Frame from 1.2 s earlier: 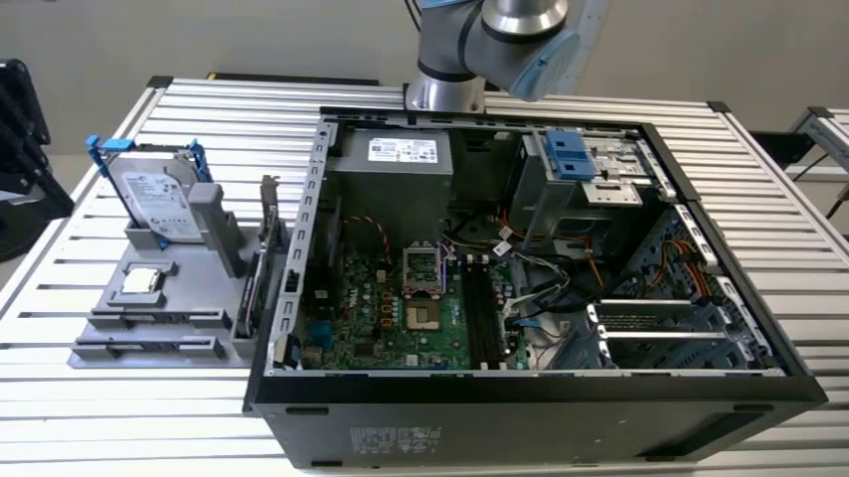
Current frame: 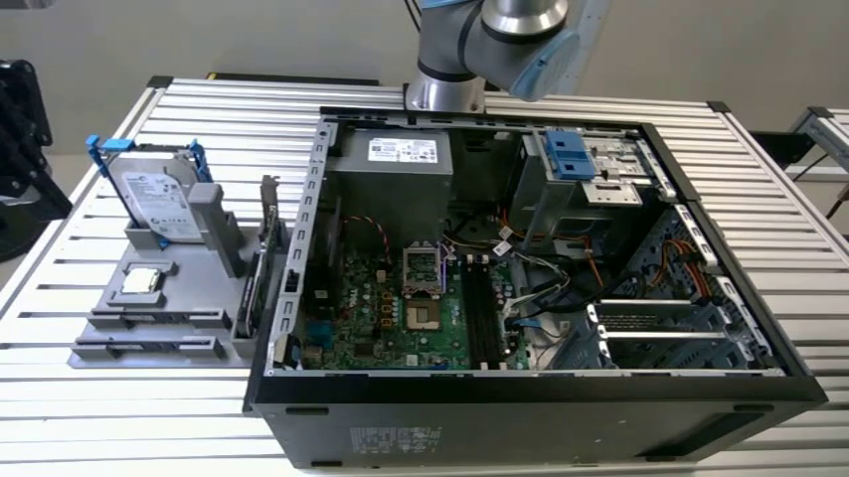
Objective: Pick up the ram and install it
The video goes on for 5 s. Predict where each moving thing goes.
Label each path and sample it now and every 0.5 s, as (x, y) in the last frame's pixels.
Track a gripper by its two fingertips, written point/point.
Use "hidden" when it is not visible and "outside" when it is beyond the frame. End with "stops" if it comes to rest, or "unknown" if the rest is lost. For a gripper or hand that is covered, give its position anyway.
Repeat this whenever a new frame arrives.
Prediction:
gripper: (54, 215)/(54, 215) (53, 215)/(53, 215) (52, 216)/(52, 216) (52, 216)/(52, 216) (51, 217)/(51, 217) (50, 217)/(50, 217) (50, 217)/(50, 217) (50, 217)/(50, 217) (50, 217)/(50, 217) (1, 249)/(70, 166) (2, 251)/(71, 168)

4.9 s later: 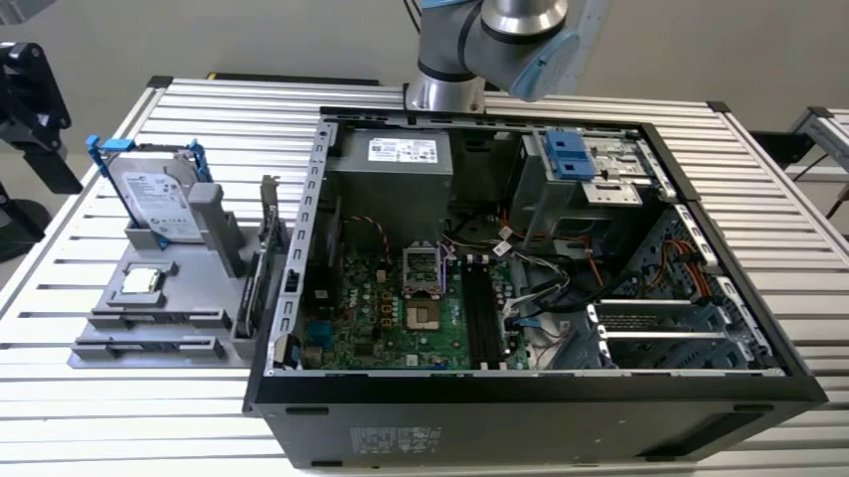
gripper: (2, 250)/(71, 167) (6, 253)/(71, 171) (10, 255)/(72, 173) (10, 256)/(72, 174) (12, 258)/(74, 176) (13, 258)/(74, 176) (16, 262)/(76, 179) (19, 265)/(79, 183) (23, 268)/(81, 186) (26, 271)/(83, 189) (28, 274)/(85, 192)

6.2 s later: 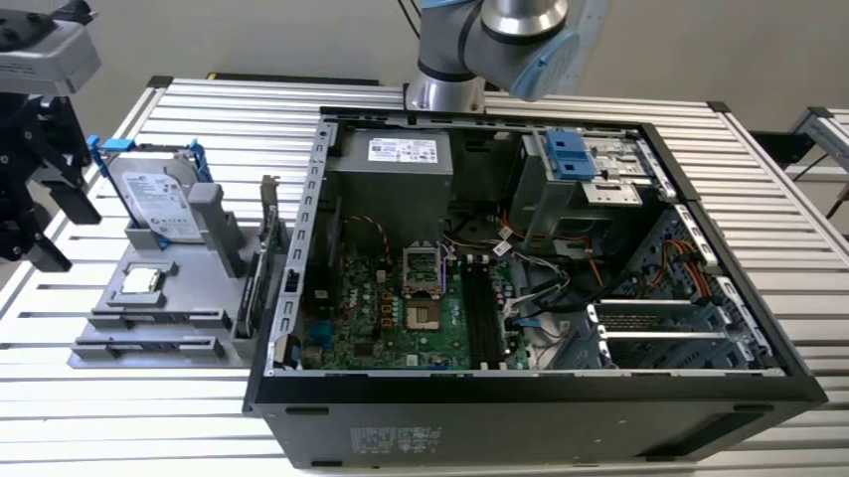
gripper: (35, 281)/(90, 200) (37, 283)/(91, 202) (37, 285)/(91, 204) (37, 287)/(90, 206) (38, 289)/(91, 208) (40, 291)/(92, 210) (41, 293)/(93, 212) (42, 295)/(94, 214) stops

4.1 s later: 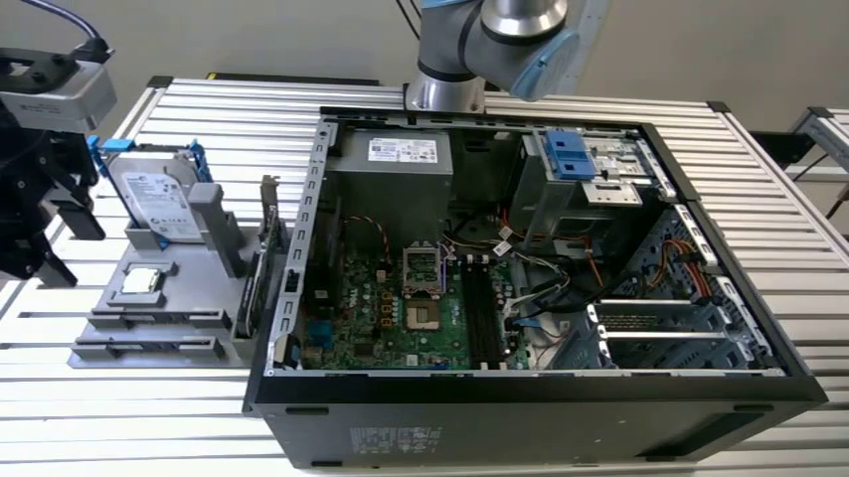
gripper: (43, 297)/(94, 216) (44, 298)/(95, 218) (45, 300)/(95, 220) (46, 302)/(96, 222) (47, 304)/(97, 224) (51, 307)/(99, 227) (57, 311)/(101, 232) (63, 316)/(104, 237) (66, 319)/(106, 240) stops

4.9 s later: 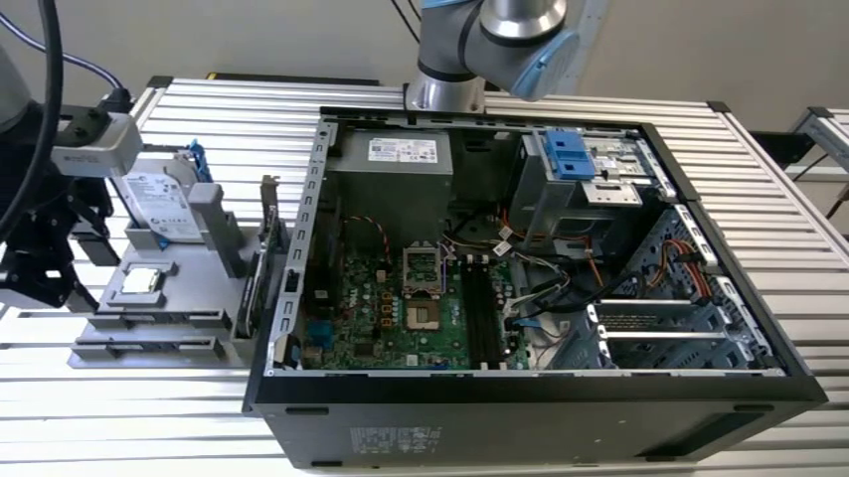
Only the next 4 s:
gripper: (70, 322)/(109, 244) (73, 325)/(112, 247) (78, 328)/(115, 251) (81, 331)/(117, 254) (83, 333)/(119, 257) (85, 336)/(121, 259) stops

